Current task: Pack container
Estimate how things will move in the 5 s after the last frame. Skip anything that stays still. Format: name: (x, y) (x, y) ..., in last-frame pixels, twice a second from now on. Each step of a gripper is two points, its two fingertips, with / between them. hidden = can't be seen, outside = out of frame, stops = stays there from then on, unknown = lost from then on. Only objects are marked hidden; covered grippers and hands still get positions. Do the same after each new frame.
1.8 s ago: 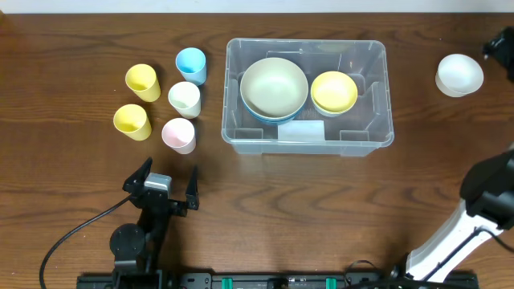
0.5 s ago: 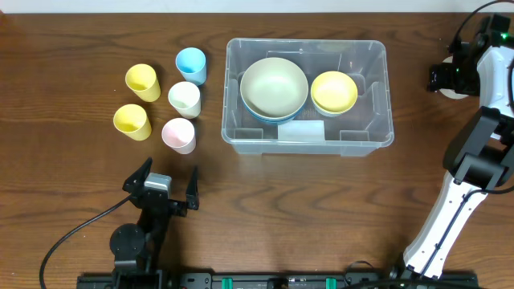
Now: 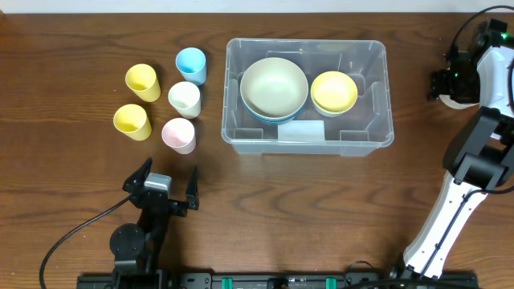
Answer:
small white bowl: (459, 88) (460, 96) (459, 109) (441, 68) (423, 27) (384, 46) (348, 74) (342, 84) (336, 89) stops
right gripper: (448, 91)/(466, 93) (450, 94)/(462, 96) (451, 97)/(458, 98) (432, 61)/(438, 62) (412, 25)/(418, 26) (369, 43)/(376, 45) (329, 71)/(336, 73) (323, 81)/(329, 81) (320, 82)/(326, 83) (316, 84)/(327, 84) (312, 90)/(330, 90)

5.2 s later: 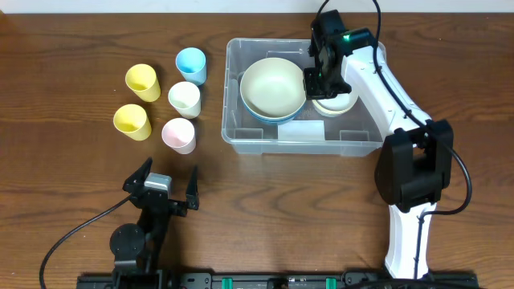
left gripper: (150, 158)/(196, 166) (150, 158)/(196, 166) (150, 158)/(196, 166) (150, 158)/(196, 166) (150, 158)/(196, 166) (152, 151)/(199, 164) (149, 109)/(201, 133) (160, 101)/(194, 127) (175, 103)/(186, 128) (171, 111)/(184, 133) (166, 119)/(182, 137)
right gripper: (311, 94)/(332, 93) (352, 75)/(374, 80) (450, 66)/(472, 85) (461, 91)/(482, 110) (459, 99)/(479, 119) stops

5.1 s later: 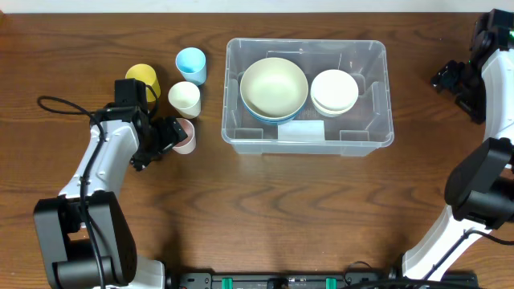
pink cup: (179, 136) (179, 136) (180, 139) (181, 144) (217, 115) (253, 86) (271, 88) (276, 104) (276, 109) (281, 114) (294, 118)
large beige and blue bowl stack: (274, 90) (274, 90) (274, 90) (274, 90) (274, 90) (274, 90) (274, 90) (275, 92) (277, 98) stops
left gripper: (165, 120)/(181, 138) (165, 128)/(177, 142) (167, 136)/(174, 145) (169, 141)/(174, 149) (203, 115)/(208, 122) (236, 88)/(242, 94) (255, 91)/(262, 96) (262, 106)/(269, 110) (263, 111)/(269, 115) (268, 116)/(275, 120) (280, 121)/(286, 125)

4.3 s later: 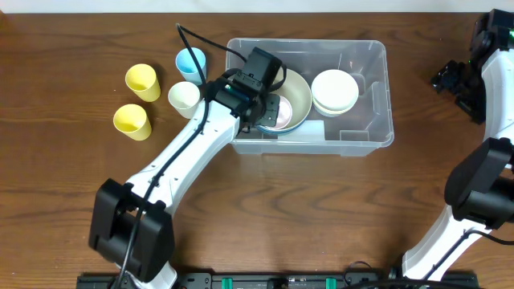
pink cup: (276, 112) (289, 117) (301, 121) (313, 125) (304, 123) (300, 118) (298, 121) (301, 117) (305, 112) (307, 113) (308, 122)
large beige and blue bowl stack: (278, 101) (277, 101) (277, 101) (276, 100) (270, 97) (267, 92) stops
left gripper: (263, 114)/(270, 118) (275, 119)/(282, 123) (287, 124)/(293, 128) (299, 128)/(305, 132) (290, 126)/(296, 130) (286, 121)/(292, 125) (284, 124)/(291, 128) (287, 119)/(294, 123) (290, 115)/(297, 119) (293, 116)/(300, 120) (294, 122)/(301, 126)

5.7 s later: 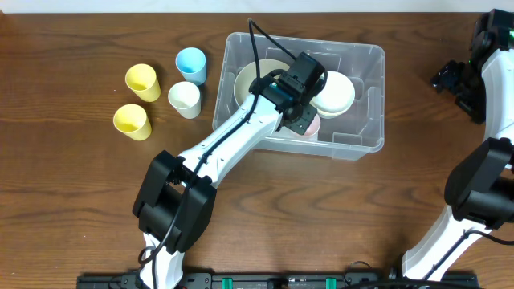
off-white cup: (185, 100) (185, 100) (185, 100) (185, 100) (186, 100) (190, 100) (195, 104) (184, 83) (236, 79) (297, 98) (302, 114)
left gripper: (289, 122)/(306, 132) (266, 89)/(285, 102) (188, 81)/(209, 87) (168, 94)/(192, 91) (167, 105)/(191, 98) (171, 112)/(193, 104) (184, 111)/(193, 106) (174, 89)/(181, 86) (224, 86)/(231, 85) (283, 104)/(290, 106) (289, 119)/(295, 122)

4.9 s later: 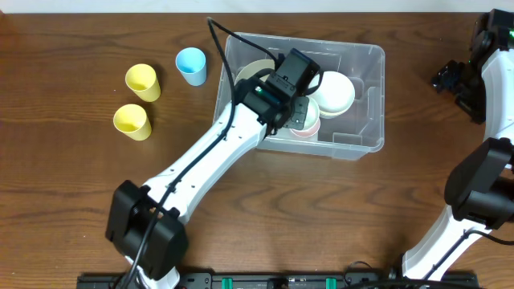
yellow cup: (133, 122) (133, 122) (133, 122) hidden hidden (133, 122) (133, 123) (127, 112) (120, 101) (192, 89) (300, 99)
left gripper: (289, 118)/(296, 120) (288, 124)/(295, 126) (285, 122)/(300, 126) (186, 79)/(203, 82) (146, 118)/(165, 106) (123, 139)/(141, 122) (128, 134)/(139, 125) (120, 125)/(129, 117) (112, 115)/(120, 109) (179, 103)/(185, 101) (281, 108)/(288, 111)

